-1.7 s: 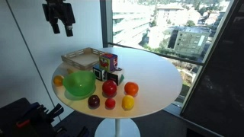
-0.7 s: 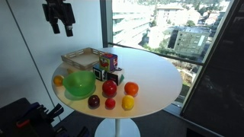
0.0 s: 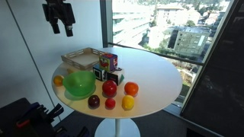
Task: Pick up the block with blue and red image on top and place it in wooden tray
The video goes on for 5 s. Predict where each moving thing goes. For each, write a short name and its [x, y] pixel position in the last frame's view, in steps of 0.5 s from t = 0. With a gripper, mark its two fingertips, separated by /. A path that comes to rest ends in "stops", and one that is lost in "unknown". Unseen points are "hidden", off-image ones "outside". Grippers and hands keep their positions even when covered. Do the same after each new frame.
gripper: [69, 37]/[58, 34] [72, 36]/[60, 33] [80, 34]/[69, 31] [93, 32]/[81, 30] [103, 36]/[92, 34] [111, 42]/[99, 40] [112, 47]/[101, 44] [112, 47]/[101, 44] [112, 51]/[101, 48] [114, 55]/[102, 52] [114, 58]/[103, 55]

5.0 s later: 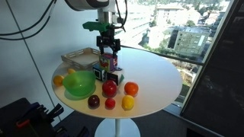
colorful purple picture block: [108, 62] [108, 62] [108, 62] [103, 56] [97, 51] [90, 49] [86, 50] [85, 51] [85, 52] [85, 53] [86, 57]
gripper: [114, 58]/[103, 55] [113, 61]/[103, 58] [110, 60]/[103, 58] [106, 54]/[100, 53] [100, 48]/[94, 48] [91, 47]/[86, 46] [87, 49]/[82, 48] [87, 49]/[82, 48] [86, 51]/[82, 49] [87, 52]/[82, 51] [88, 55]/[83, 54]

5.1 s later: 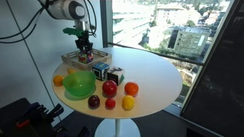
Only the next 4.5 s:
gripper: [87, 56]/[83, 55] [89, 57]/[80, 55] [89, 55]/[80, 53] [89, 49]/[81, 47] [88, 44]/[79, 42] [83, 41]/[73, 40] [76, 38]/[66, 37] [72, 35]/[62, 34] stops

